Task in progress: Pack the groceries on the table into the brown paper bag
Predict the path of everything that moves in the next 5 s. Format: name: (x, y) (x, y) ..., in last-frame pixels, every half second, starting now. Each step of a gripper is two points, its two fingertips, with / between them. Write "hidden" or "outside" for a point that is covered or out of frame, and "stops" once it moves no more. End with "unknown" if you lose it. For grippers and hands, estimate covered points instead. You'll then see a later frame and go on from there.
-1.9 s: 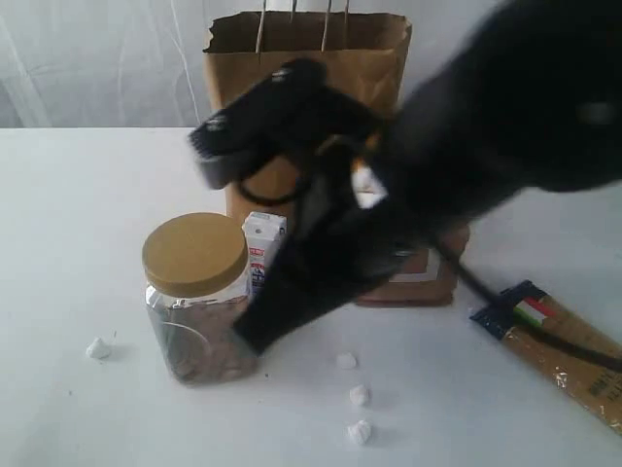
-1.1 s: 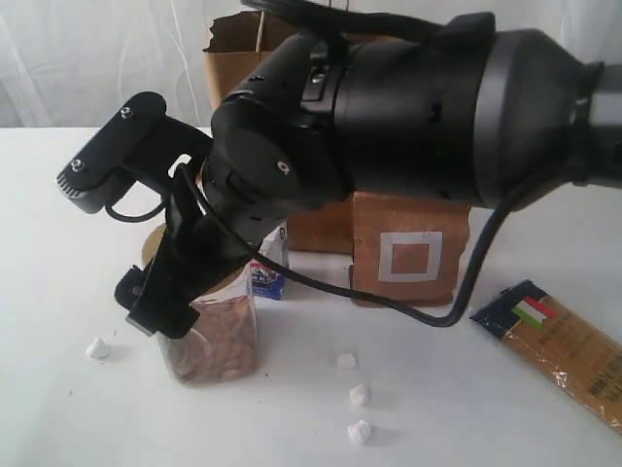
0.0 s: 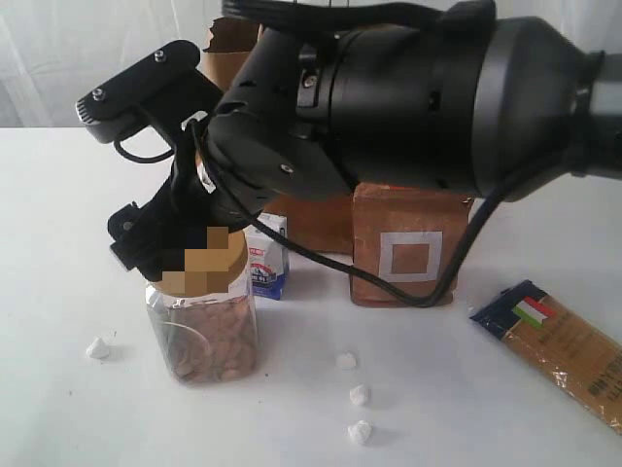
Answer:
clear nut jar with gold lid: (200, 300) (200, 300) (200, 300) (200, 300) (201, 300) (200, 300) (213, 304) (279, 328) hidden (319, 341) (320, 331)
small white lump: (360, 395) (360, 395) (360, 395) (360, 395) (360, 395) (360, 395) (363, 395) (382, 396) hidden hidden hidden
robot's right gripper: (147, 246)/(240, 181) (148, 238)/(243, 176) (141, 234)/(241, 191) (139, 256)/(232, 207) (133, 252)/(220, 193) (33, 294)/(129, 217) (17, 291)/(106, 241) (126, 381)/(210, 312) outside/(145, 434) (177, 419)/(177, 418) (375, 382)/(375, 382)

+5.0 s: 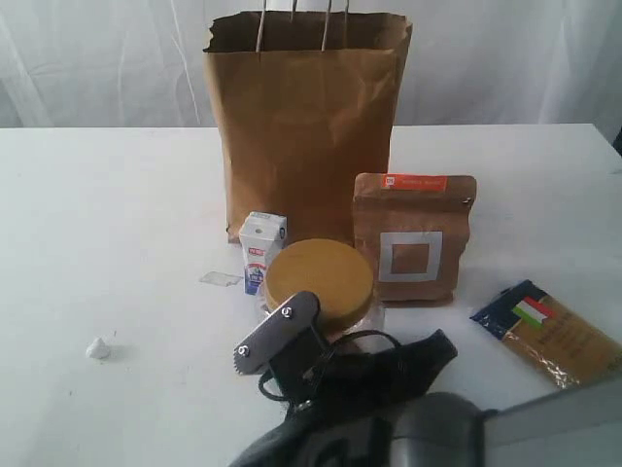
clear nut jar with gold lid: (320, 331) (289, 300) (289, 299) (300, 292) (307, 288) stops
robot's right gripper: (375, 382)/(375, 382) (354, 313)/(354, 313) (308, 340)/(308, 340) (280, 365)/(280, 365) (342, 354)/(342, 354) (314, 389)/(315, 388) (214, 451)/(319, 395) (232, 384)/(349, 357) (207, 294)/(337, 243) outside/(165, 372) (164, 459)/(283, 396)

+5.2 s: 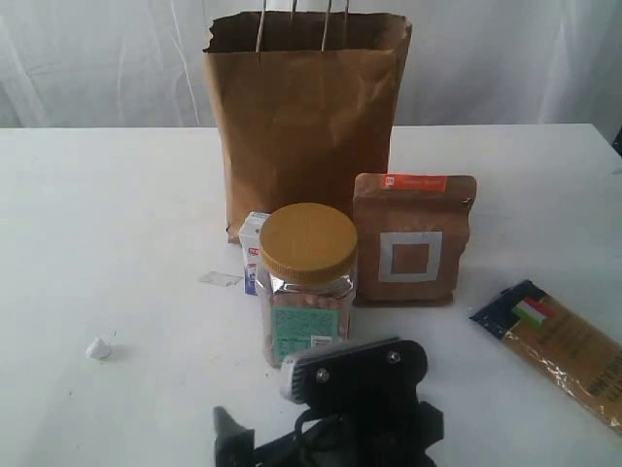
clear nut jar with gold lid: (307, 288) (307, 288) (307, 288) (308, 288) (313, 286) (322, 285) (284, 259) (225, 209) hidden (306, 34) (94, 163)
robot's right gripper: (217, 428)/(333, 387) (252, 343)/(367, 316) (259, 330)/(369, 316) (261, 301)/(364, 298) (274, 297)/(372, 297) (284, 298)/(362, 300) (253, 291)/(341, 288) (231, 94)/(383, 80) outside (194, 20)/outside outside/(2, 220)

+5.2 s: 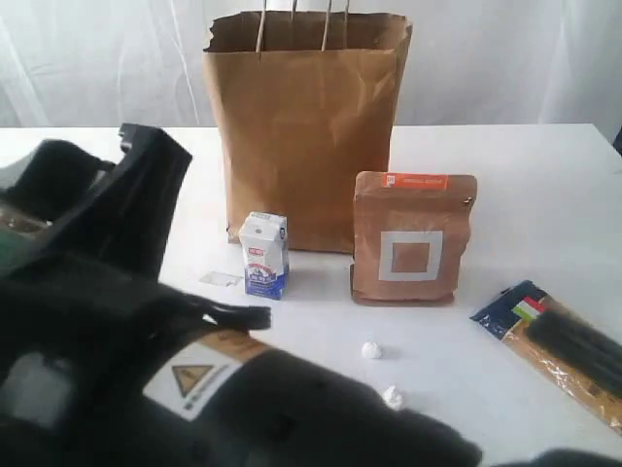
clear nut jar with gold lid: (10, 214) (83, 127) (157, 40) hidden (313, 0) hidden hidden hidden (374, 0) hidden hidden
robot's right gripper: outside outside/(89, 237) outside/(111, 81) outside outside outside outside outside outside outside outside

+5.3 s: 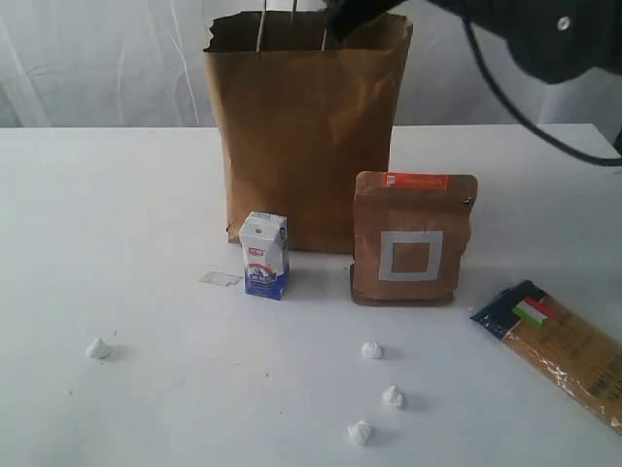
clear nut jar with gold lid: hidden hidden hidden (359, 0) (358, 0) hidden hidden (321, 0) (321, 7) (323, 18) (324, 27)
robot's right gripper: outside outside outside outside outside outside outside outside (302, 8)/(374, 3) (302, 20)/(373, 14) (303, 40)/(372, 29)

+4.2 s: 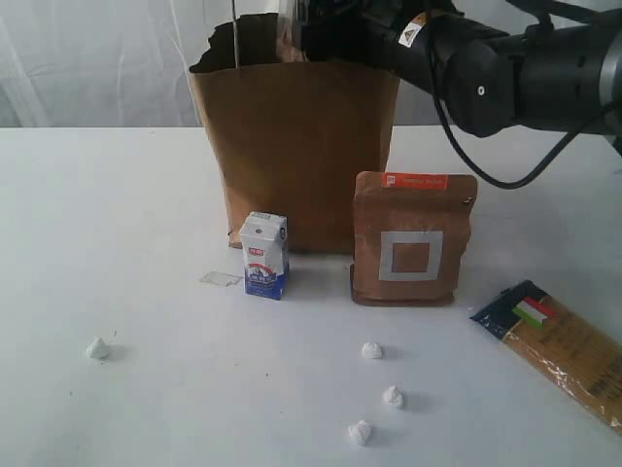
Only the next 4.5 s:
clear nut jar with gold lid: (323, 12) (324, 21) (324, 40) (321, 73) hidden hidden hidden hidden hidden hidden
robot's right gripper: (302, 12)/(373, 6) (302, 29)/(372, 23) (304, 48)/(372, 37) (302, 47)/(383, 33) (301, 34)/(384, 21) outside (551, 46)/(559, 40) (509, 145)/(512, 141) (452, 217)/(498, 152) (449, 185)/(492, 144)

